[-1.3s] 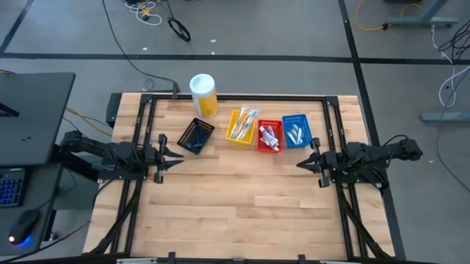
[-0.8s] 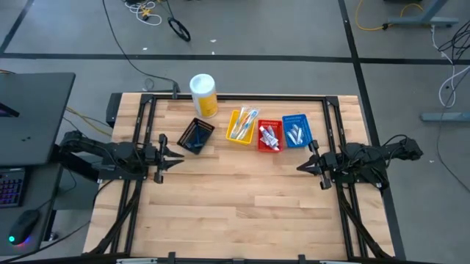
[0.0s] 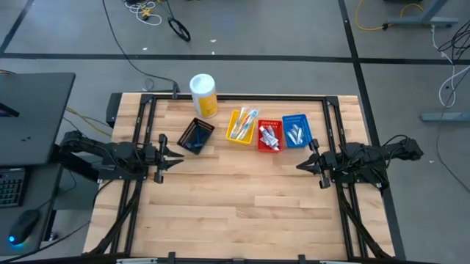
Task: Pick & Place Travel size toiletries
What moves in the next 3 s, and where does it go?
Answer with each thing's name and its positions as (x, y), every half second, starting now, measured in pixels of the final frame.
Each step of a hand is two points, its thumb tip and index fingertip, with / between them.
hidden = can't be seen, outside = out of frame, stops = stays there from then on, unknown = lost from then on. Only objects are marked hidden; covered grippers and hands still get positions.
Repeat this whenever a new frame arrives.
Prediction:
human hand: outside outside outside outside outside (30, 245)/(16, 230) (30, 235)/(22, 219)

